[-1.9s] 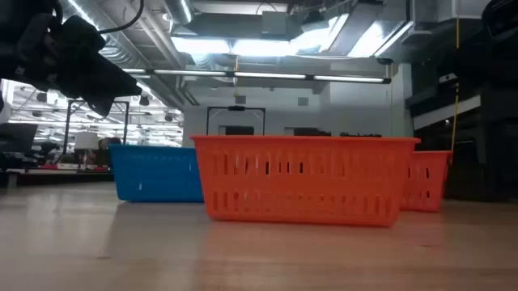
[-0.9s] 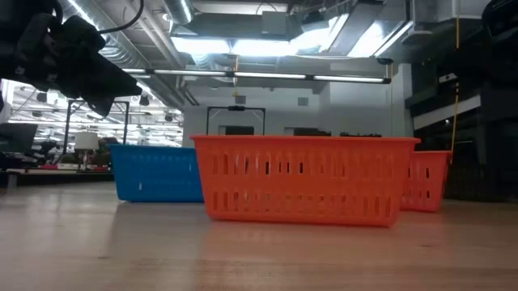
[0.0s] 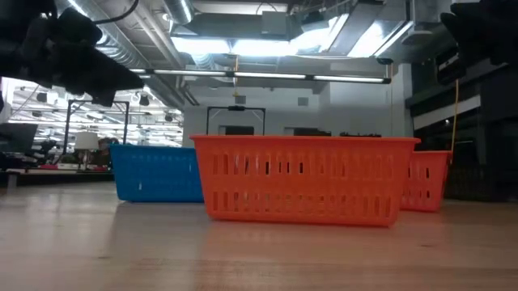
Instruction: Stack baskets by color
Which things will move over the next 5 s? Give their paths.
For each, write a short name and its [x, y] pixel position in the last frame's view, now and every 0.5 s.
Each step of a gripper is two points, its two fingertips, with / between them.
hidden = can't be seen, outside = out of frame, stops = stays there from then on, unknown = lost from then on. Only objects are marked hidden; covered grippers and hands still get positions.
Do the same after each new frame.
black slotted basket: [478, 181] [478, 181] [478, 181] [478, 181] [478, 181] [478, 181] [478, 181] [433, 165] [388, 117] [400, 125] [413, 133]
robot's left gripper: [146, 81]/[141, 75] [151, 57]/[150, 49] [152, 60]/[151, 53] [151, 62]/[151, 55] [151, 70]/[152, 63] stops
robot's right gripper: [460, 19]/[450, 26] [424, 53]/[425, 57] [429, 75]/[432, 77] [444, 116]/[446, 115] [429, 128]/[436, 124] [461, 171]/[474, 165] [455, 193]/[467, 190] [418, 163]/[418, 163] [399, 117]/[399, 116] [411, 130]/[411, 130] [408, 130]/[408, 130]

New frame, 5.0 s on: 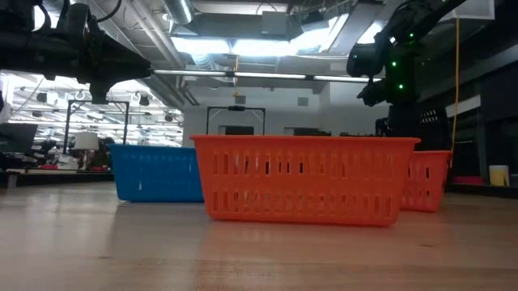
black slotted basket: [413, 133] [409, 142] [408, 145] hidden hidden hidden hidden hidden hidden hidden hidden
black slotted basket: hidden hidden hidden hidden hidden hidden hidden [355, 116] [376, 129] [402, 146] hidden
robot's right gripper: [408, 130]/[408, 130] [397, 143]/[397, 143] [393, 148]/[393, 148] [393, 151]/[391, 148] [349, 140]/[346, 140] [345, 170]/[338, 168] [348, 192]/[342, 190] [367, 137]/[367, 137] [420, 119]/[420, 119] [432, 154]/[432, 154] [439, 158]/[438, 158]

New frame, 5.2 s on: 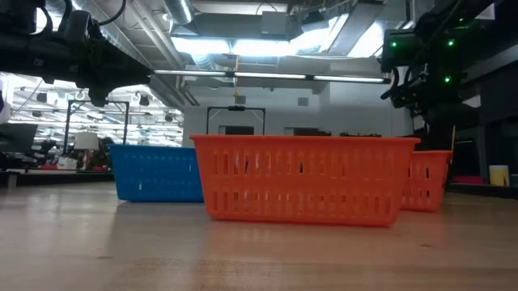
robot's left gripper: [151, 77]/[151, 72] [151, 78]/[151, 72] [151, 78]/[151, 72] [151, 77]/[151, 72] [151, 77]/[151, 72] [151, 77]/[151, 72] [151, 77]/[151, 72] [151, 75]/[151, 68] [191, 11]/outside [286, 59]/[287, 52] [218, 122]/[224, 119]
robot's right gripper: [433, 157]/[433, 156] [431, 158]/[428, 152] [433, 170]/[428, 167] [422, 188]/[422, 183] [419, 185]/[423, 179] [408, 183]/[416, 178] [395, 150]/[402, 153] [406, 98]/[402, 111] [402, 71]/[394, 86] [430, 45]/[416, 63] [440, 49]/[427, 68]

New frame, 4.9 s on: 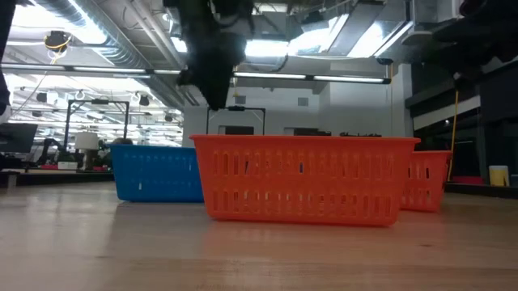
blue slotted basket: hidden hidden hidden [257, 105] [274, 94] [299, 92] [316, 104] [318, 124] [329, 125] [326, 131] hidden
robot's left gripper: [220, 112]/[225, 109] [214, 155]/[223, 154] [206, 192]/[215, 193] [220, 150]/[220, 150] [302, 85]/[302, 85] [310, 111]/[310, 111] [326, 115]/[326, 115] [323, 132]/[323, 132] [335, 135]/[335, 135] [332, 139]/[333, 140] [329, 136]/[332, 138]
robot's right gripper: [440, 49]/[427, 68] [440, 50]/[428, 68] [449, 53]/[433, 71] [449, 55]/[433, 72] [443, 70]/[431, 86] [463, 64]/[440, 76] [449, 53]/[425, 64] [460, 50]/[432, 63] [460, 51]/[432, 65] [462, 50]/[433, 65] [462, 62]/[434, 76]

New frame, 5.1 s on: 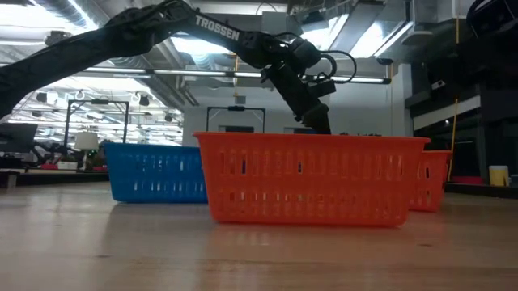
orange slotted basket: [398, 180] [398, 180] [398, 180] [398, 180] [398, 180] [398, 180] [398, 180] [398, 180] [391, 171] [324, 134] [269, 129]
robot's left gripper: [330, 137]/[332, 139] [323, 152]/[325, 155] [329, 146]/[330, 149] [251, 109]/[253, 110] [197, 124]/[196, 123] [286, 128]/[284, 128] [350, 143]/[351, 143] [369, 154]/[369, 155] [355, 185]/[355, 186] [297, 120]/[297, 120] [254, 129]/[254, 129]
robot's right gripper: [462, 62]/[434, 76] [462, 62]/[434, 76] [462, 62]/[434, 76] [462, 60]/[434, 75] [461, 61]/[433, 77] [468, 35]/[438, 54] outside outside outside outside outside

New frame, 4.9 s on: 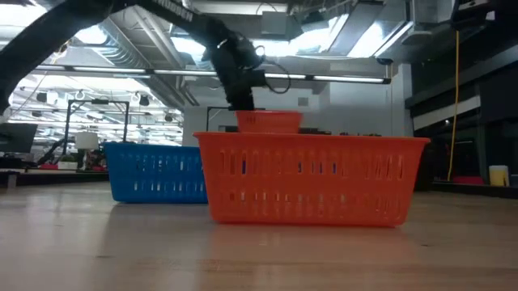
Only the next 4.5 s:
robot's left gripper: [257, 124]/[257, 124] [256, 147]/[256, 147] [251, 149]/[251, 149] [252, 149]/[252, 149] [257, 129]/[258, 131] [259, 132]/[260, 136] [258, 145]/[258, 148] [261, 134]/[262, 138] [253, 151]/[254, 155] [265, 113]/[266, 114]

